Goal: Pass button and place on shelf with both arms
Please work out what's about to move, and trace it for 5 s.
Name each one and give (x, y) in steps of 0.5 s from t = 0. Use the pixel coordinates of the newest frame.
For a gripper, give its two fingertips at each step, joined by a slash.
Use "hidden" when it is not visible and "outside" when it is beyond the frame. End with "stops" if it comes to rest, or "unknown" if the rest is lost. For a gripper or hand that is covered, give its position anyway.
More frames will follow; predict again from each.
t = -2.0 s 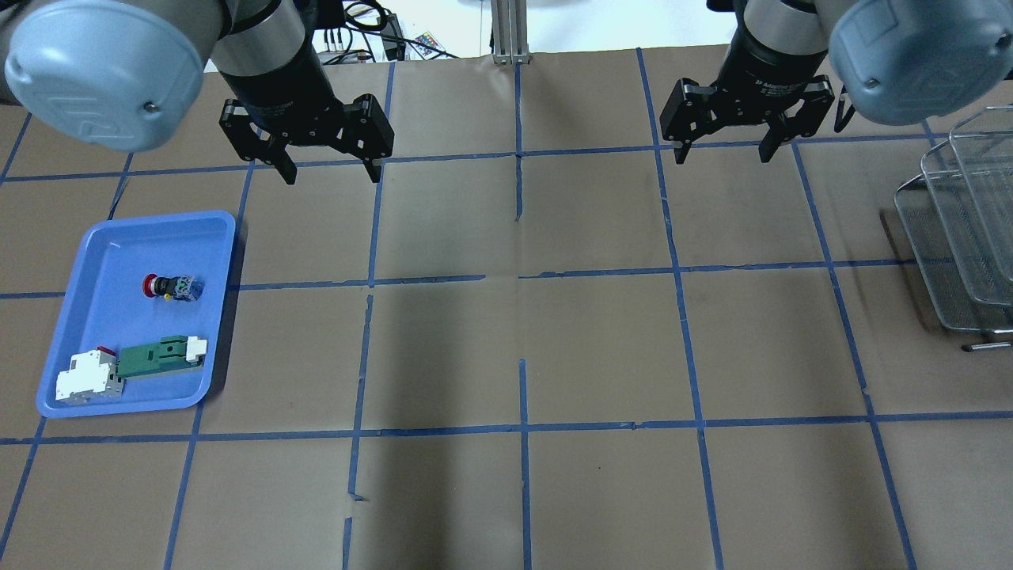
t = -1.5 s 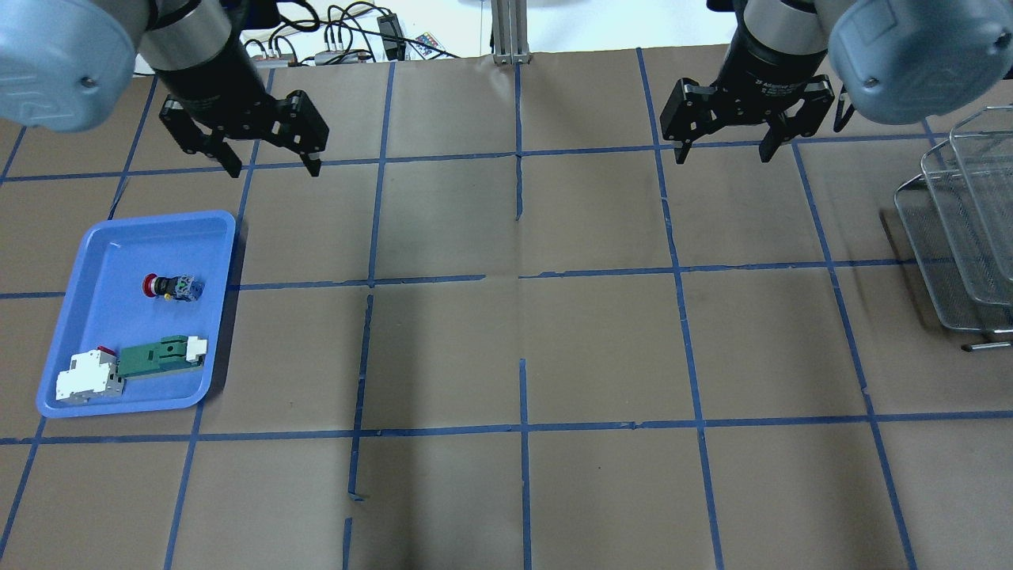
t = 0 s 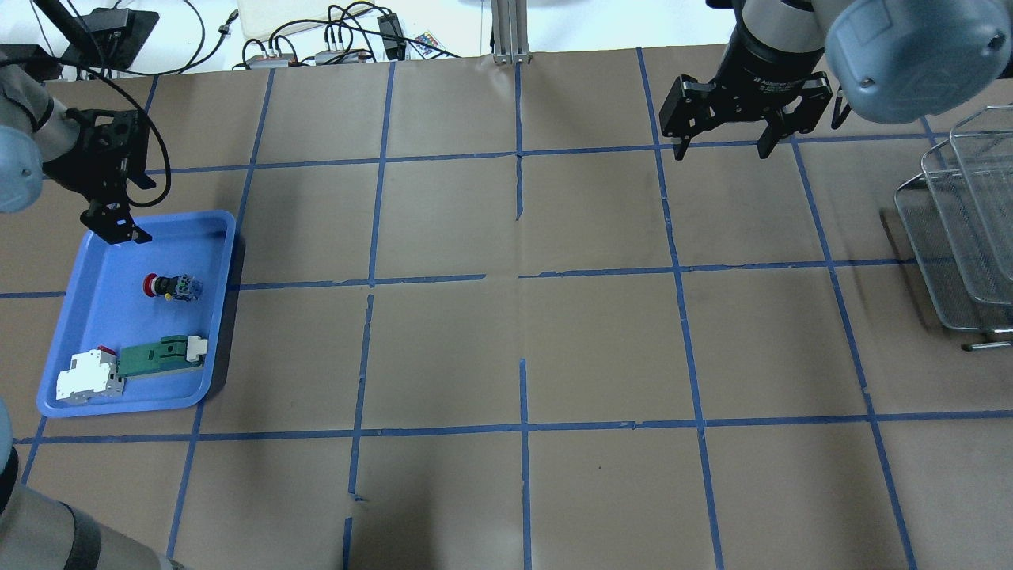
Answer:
red push button: (171, 287) (171, 287) (172, 285) (185, 269) (197, 254) (286, 215) (419, 178) (519, 149) (575, 135) (610, 133) (632, 138)
robot's left gripper: (150, 189)/(147, 238) (161, 233)/(156, 280) (159, 257)/(152, 301) (166, 271)/(162, 294) (192, 246)/(188, 268) (278, 204)/(276, 226) (407, 172)/(407, 195) (505, 147)/(510, 170) (564, 131)/(572, 154) (592, 142)/(601, 166) (607, 145)/(616, 170)
robot's right gripper: (681, 154)/(759, 152) (681, 154)/(759, 152) (681, 154)/(758, 152) (681, 156)/(758, 153) (680, 156)/(757, 152) (691, 105)/(774, 102) (697, 98)/(780, 85) (692, 103)/(755, 68) (714, 115)/(738, 56) (731, 148)/(724, 76) (728, 166)/(716, 95)

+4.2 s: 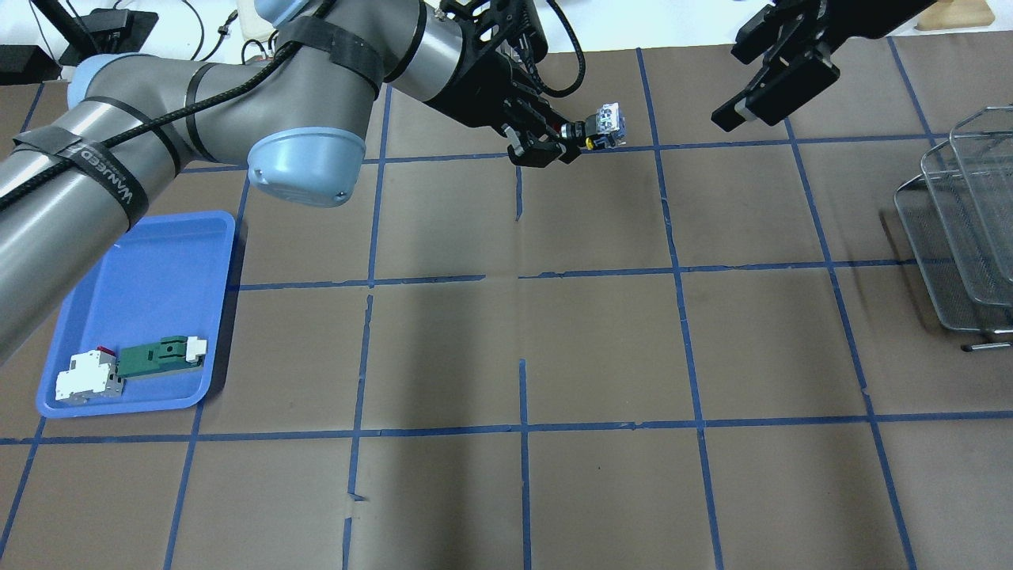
red push button: (595, 130) (618, 135) (641, 140) (656, 145) (669, 150) (678, 154) stops
robot's left gripper: (573, 133)/(581, 158) (600, 144)/(609, 168) (609, 144)/(619, 169) (624, 146)/(634, 173) (642, 151)/(653, 178) (646, 157)/(657, 185) (647, 155)/(658, 184) (647, 154)/(658, 184) (649, 149)/(660, 179) (649, 147)/(661, 177) (646, 138)/(662, 178)
robot's right gripper: (721, 131)/(731, 65) (732, 157)/(722, 86) (725, 171)/(713, 101) (700, 190)/(689, 122) (682, 188)/(671, 119) (666, 175)/(659, 126) (674, 176)/(667, 135) (677, 180)/(670, 138) (676, 182)/(670, 140) (678, 183)/(674, 147) (676, 183)/(674, 148)

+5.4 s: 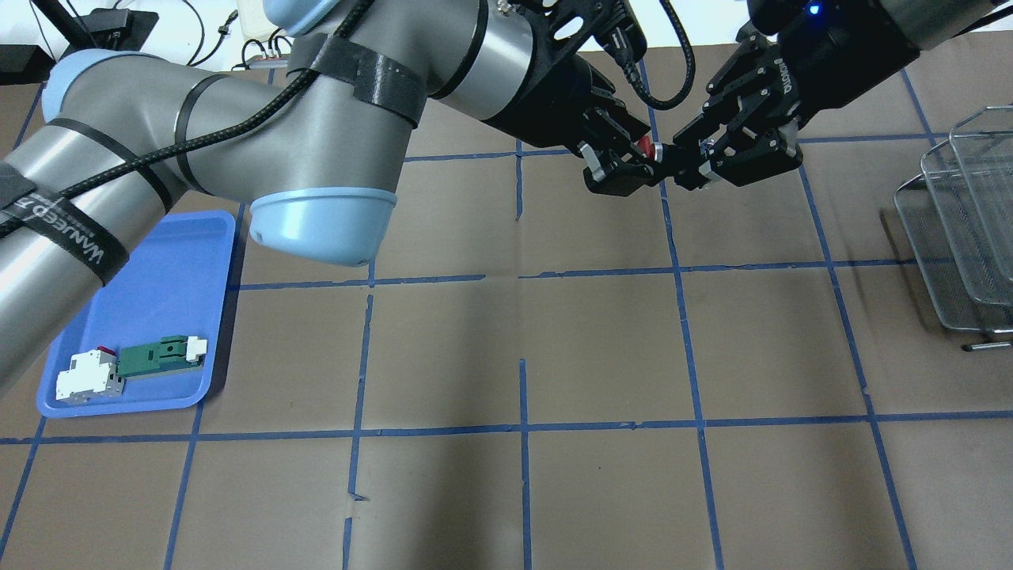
red push button: (677, 157) (794, 154) (910, 151) (991, 149) hidden hidden hidden hidden hidden hidden hidden
robot's left gripper: (637, 132)/(656, 174) (554, 140)/(578, 179) (409, 144)/(455, 179) (331, 168)/(391, 198) (282, 193)/(354, 205) (291, 202)/(369, 197) stops
robot's right gripper: (682, 183)/(680, 148) (763, 175)/(763, 142) (925, 161)/(926, 131) outside outside outside outside (996, 187)/outside (797, 183)/(856, 143) (717, 156)/(798, 132) (716, 141)/(801, 130)

